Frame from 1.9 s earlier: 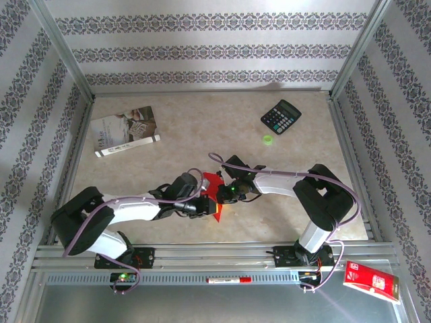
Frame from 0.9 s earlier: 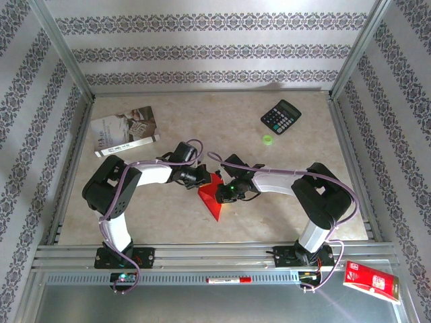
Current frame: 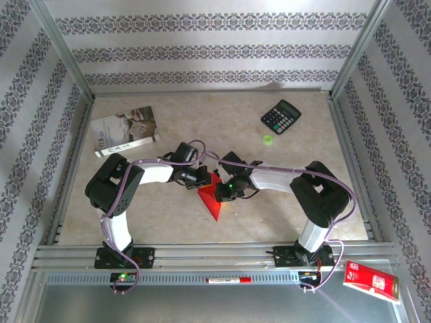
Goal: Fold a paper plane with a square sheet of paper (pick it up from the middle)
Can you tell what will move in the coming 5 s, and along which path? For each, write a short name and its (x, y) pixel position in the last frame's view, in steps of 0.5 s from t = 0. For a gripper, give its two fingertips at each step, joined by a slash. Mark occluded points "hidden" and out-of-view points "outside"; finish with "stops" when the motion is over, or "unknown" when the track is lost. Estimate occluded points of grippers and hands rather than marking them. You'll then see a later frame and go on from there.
robot's left gripper: (211, 184)/(211, 184) (212, 184)/(212, 184) (212, 184)/(212, 184) (212, 184)/(212, 184) (212, 184)/(212, 184) (212, 184)/(212, 184) (203, 179)/(205, 178) (215, 210)/(215, 210) (219, 213)/(219, 213) (218, 214)/(218, 214) (216, 216)/(216, 216)

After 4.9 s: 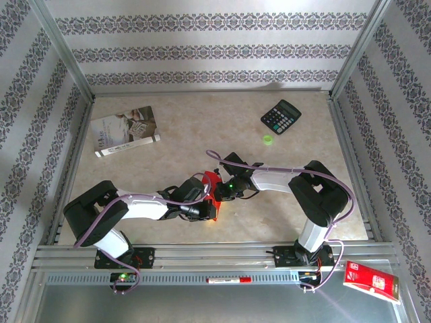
robot's left gripper: (216, 216)/(216, 216) (215, 218)/(215, 218) (215, 219)/(215, 219) (215, 221)/(215, 221) (214, 208)/(214, 208) (213, 210)/(213, 210) (213, 212)/(213, 212) (212, 214)/(212, 214) (209, 202)/(210, 202) (206, 204)/(207, 203) (206, 194)/(207, 194)

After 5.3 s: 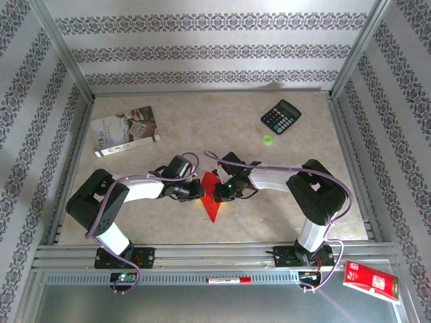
robot's left gripper: (204, 196)/(204, 195) (204, 192)/(205, 192) (203, 199)/(204, 198) (204, 198)/(204, 198) (205, 199)/(205, 199) (205, 198)/(205, 198) (204, 194)/(206, 194) (209, 209)/(209, 209) (209, 210)/(209, 210) (206, 202)/(206, 202) (204, 192)/(204, 192)
robot's right gripper: (216, 201)/(216, 201) (216, 201)/(216, 201) (216, 201)/(216, 201) (216, 200)/(219, 200) (216, 208)/(218, 207) (211, 219)/(213, 219) stops

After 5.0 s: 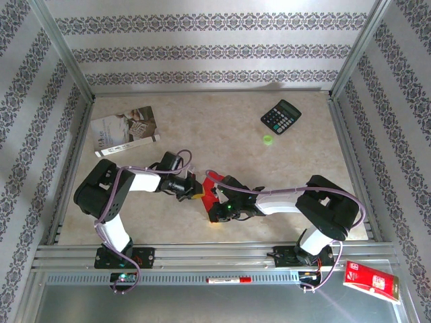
red folded paper: (213, 193) (218, 196) (225, 199) stops
robot's left gripper: (204, 194)/(204, 194) (194, 180)/(196, 178) (192, 195)/(200, 192) (198, 199)/(207, 196) (203, 203)/(211, 201) (205, 203)/(214, 201) (197, 198)/(210, 195) (194, 196)/(207, 193) (195, 199)/(207, 196) (196, 202)/(207, 199) (200, 204)/(210, 201)
robot's right gripper: (211, 220)/(211, 220) (221, 223)/(221, 223) (235, 201)/(240, 201) (233, 206)/(237, 206) (236, 204)/(236, 204) (237, 204)/(238, 204) (236, 202)/(259, 202) (234, 207)/(256, 208) (229, 206)/(237, 205) (232, 207)/(233, 207) (228, 205)/(228, 205)

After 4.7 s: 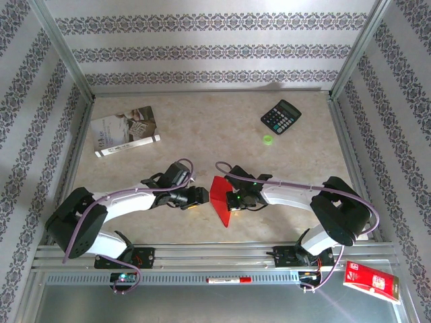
red folded paper: (223, 198) (221, 198) (218, 198) (217, 198) (218, 198) (218, 197) (218, 197) (218, 198) (209, 195) stops
robot's left gripper: (199, 204)/(209, 201) (200, 203)/(209, 200) (201, 205)/(209, 202) (202, 202)/(210, 199) (204, 198)/(211, 195) (207, 198)/(211, 197) (209, 197)/(209, 197) (209, 199)/(209, 199) (202, 197)/(202, 197) stops
robot's right gripper: (231, 205)/(231, 205) (225, 206)/(225, 206) (225, 206)/(225, 206) (225, 206)/(225, 206) (225, 206)/(225, 206) (225, 206)/(225, 206) (225, 206)/(225, 206) (228, 202)/(232, 201) (214, 208)/(220, 206) (212, 213)/(221, 209) (210, 210)/(218, 206)

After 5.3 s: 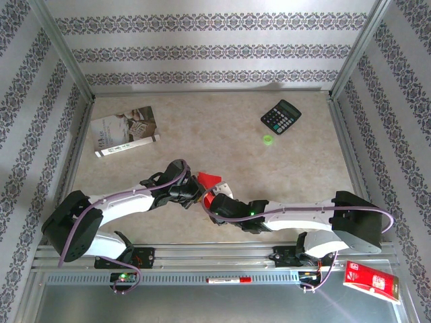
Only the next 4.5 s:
red folded paper: (210, 193) (211, 194) (212, 196) (213, 196) (217, 196) (219, 195) (218, 194) stops
robot's right gripper: (212, 210)/(221, 205) (212, 208)/(221, 204) (216, 207)/(222, 203) (219, 206)/(221, 204) (220, 204)/(220, 204) (225, 206)/(225, 206) stops

